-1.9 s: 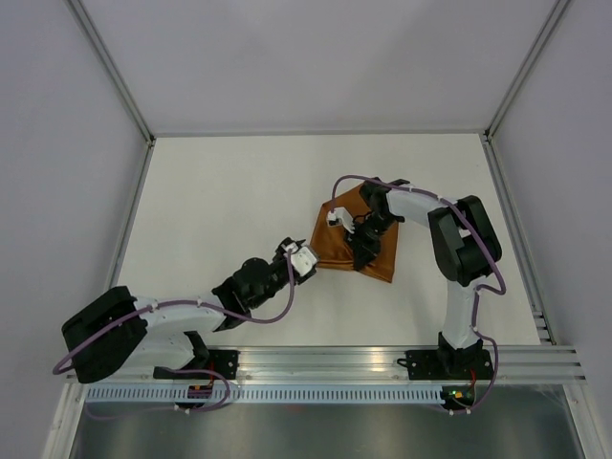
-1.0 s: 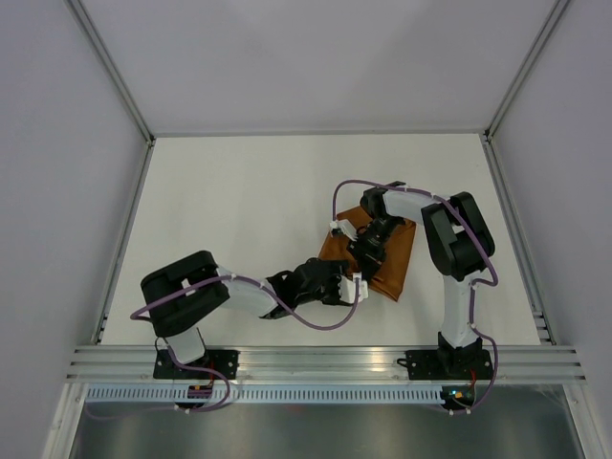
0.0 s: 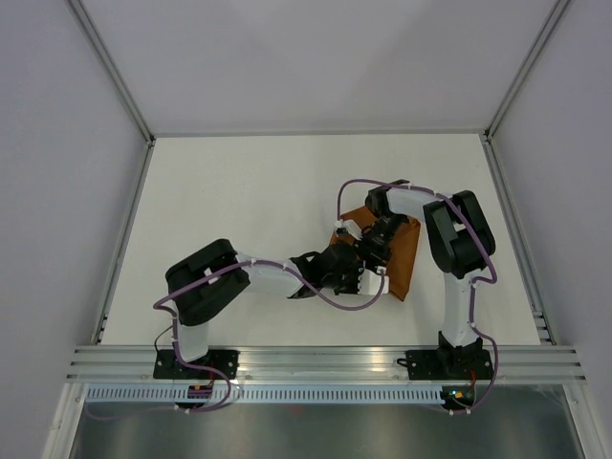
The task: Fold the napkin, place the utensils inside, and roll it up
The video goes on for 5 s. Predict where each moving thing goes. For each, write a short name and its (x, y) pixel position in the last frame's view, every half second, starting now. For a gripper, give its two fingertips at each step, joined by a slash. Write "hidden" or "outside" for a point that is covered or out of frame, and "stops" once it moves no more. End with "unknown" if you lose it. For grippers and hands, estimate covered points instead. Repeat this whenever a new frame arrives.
brown cloth napkin: (378, 249) (373, 247) (368, 245) (363, 243) (361, 243) (358, 244) (356, 244) (356, 242) (356, 241) (358, 243) (365, 249)
robot's left gripper: (362, 281)/(362, 281) (365, 280)/(365, 280) (362, 280)/(362, 280) (360, 279)/(360, 279) (360, 279)/(360, 279) (361, 280)/(361, 280) (358, 280)/(358, 280) (356, 279)/(357, 280) (357, 273)/(358, 273) (342, 235)/(342, 236) (320, 228)/(322, 230)
robot's right gripper: (369, 283)/(370, 281) (372, 278)/(375, 270) (383, 249)/(389, 240) (392, 257)/(399, 243) (369, 278)/(372, 261) (363, 286)/(364, 269) (361, 279)/(361, 266) (361, 278)/(360, 275) (361, 276)/(361, 274) (362, 277)/(362, 275) (370, 286)/(370, 284)

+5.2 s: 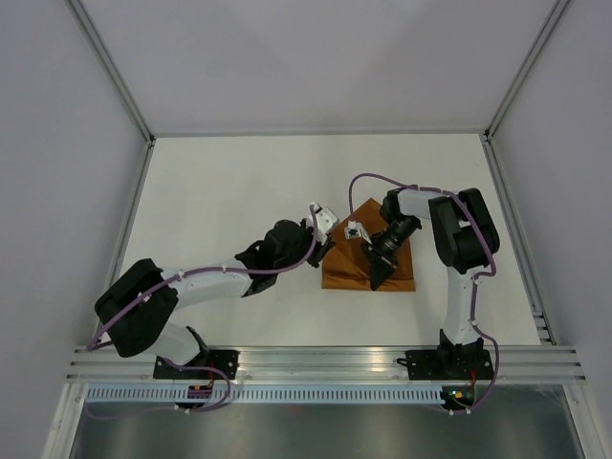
robot's left gripper: (332, 239)/(334, 241) (356, 283)/(358, 291) (361, 287)/(363, 297) (365, 284)/(366, 295) (365, 280)/(366, 291) (369, 286)/(369, 287) (372, 290)/(372, 290) (373, 293)/(373, 293) (372, 292)/(372, 292) (368, 292)/(368, 292) (367, 293)/(367, 293)
robot's right gripper: (372, 287)/(372, 286) (372, 288)/(372, 287) (372, 288)/(372, 287) (372, 287)/(372, 287) (372, 287)/(372, 287) (372, 288)/(372, 287) (375, 289)/(376, 286) (386, 248)/(391, 240) (399, 255)/(406, 242) (379, 294)/(381, 278) (368, 296)/(369, 282)

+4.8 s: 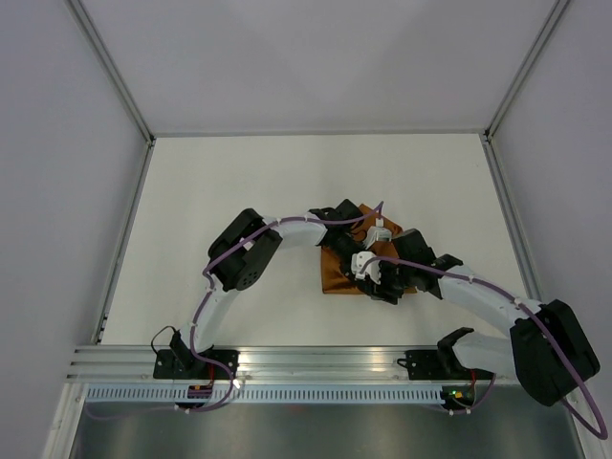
robot's left gripper: (367, 292)/(367, 292) (365, 292)/(366, 294) (352, 280)/(355, 282) (335, 255)/(340, 258) (354, 277)/(357, 286) (359, 274)/(361, 287) (365, 279)/(366, 282) (370, 281)/(370, 282) (371, 285)/(371, 286) (366, 285)/(366, 285) (366, 283)/(366, 283)
robot's right gripper: (371, 297)/(372, 280) (368, 293)/(368, 288) (365, 288)/(365, 285) (365, 284)/(365, 282) (365, 283)/(365, 282) (367, 282)/(367, 282) (369, 282)/(370, 281) (372, 282)/(374, 280) (373, 266)/(376, 259) (391, 245)/(397, 234) (385, 278)/(390, 260)

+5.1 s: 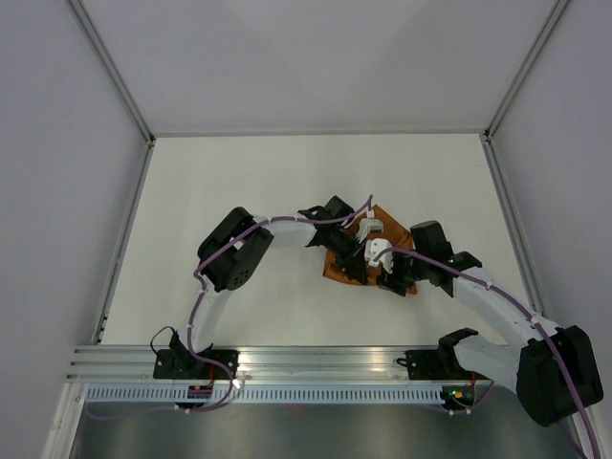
robot's left gripper: (365, 283)/(365, 283) (363, 288)/(363, 288) (358, 281)/(360, 282) (344, 247)/(346, 248) (323, 244)/(327, 247) (346, 266)/(351, 278) (353, 271)/(357, 287) (359, 272)/(361, 280) (361, 274)/(362, 279) (362, 272)/(362, 275) (360, 271)/(360, 274)
robot's right gripper: (379, 285)/(382, 266) (369, 290)/(370, 273) (365, 283)/(365, 279) (365, 281)/(365, 278) (364, 279)/(364, 277) (364, 279)/(364, 277) (363, 280)/(364, 278) (363, 279)/(364, 279) (364, 279)/(365, 277) (371, 251)/(374, 244) (386, 265)/(390, 249)

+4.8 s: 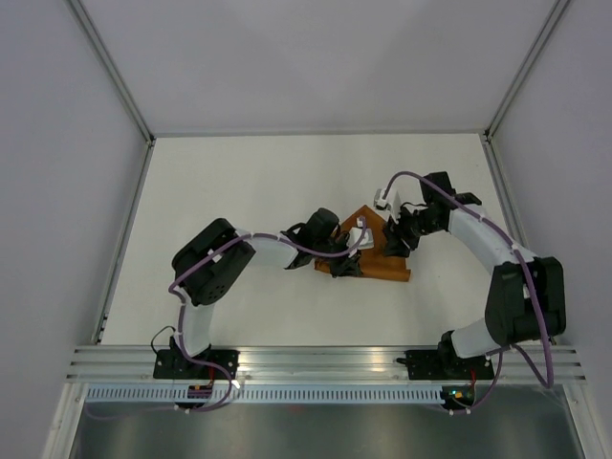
robot's left gripper: (360, 271)/(361, 274) (360, 271)/(361, 273) (360, 277)/(360, 278) (355, 273)/(357, 276) (335, 249)/(340, 253) (311, 227)/(321, 234) (343, 265)/(348, 280) (352, 265)/(356, 282) (359, 277)/(360, 280) stops
robot's right gripper: (383, 253)/(387, 240) (373, 281)/(375, 262) (361, 281)/(362, 265) (358, 276)/(358, 271) (357, 274)/(357, 270) (356, 271)/(356, 269) (358, 280)/(358, 278) (360, 282)/(361, 281) (364, 281)/(365, 280) (365, 269)/(366, 264) (385, 252)/(390, 240)

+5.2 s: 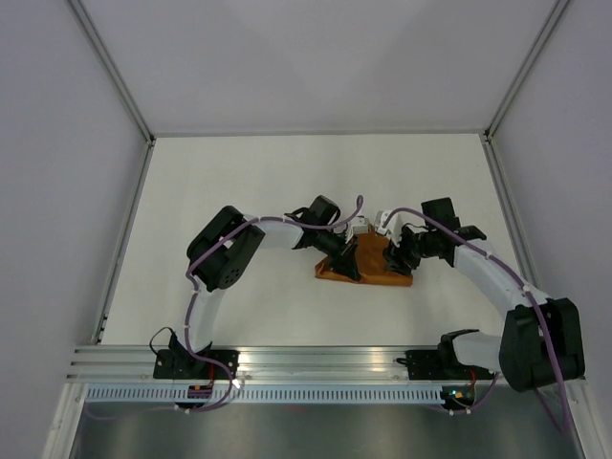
brown cloth napkin: (366, 260) (363, 262) (361, 263) (357, 264) (354, 264) (354, 263) (356, 263) stops
robot's left gripper: (358, 278)/(358, 279) (356, 282)/(356, 283) (355, 283)/(355, 284) (348, 270)/(352, 275) (313, 220)/(321, 225) (334, 251)/(343, 265) (354, 269)/(359, 288) (354, 269)/(357, 283) (356, 273)/(357, 278) (358, 272)/(359, 276) (358, 271)/(359, 274)
robot's right gripper: (384, 267)/(389, 250) (364, 288)/(365, 268) (360, 284)/(361, 278) (356, 281)/(356, 277) (356, 279)/(356, 275) (356, 277)/(356, 275) (358, 279)/(358, 277) (358, 279)/(358, 277) (360, 279)/(360, 275) (366, 260)/(367, 249) (392, 246)/(401, 229)

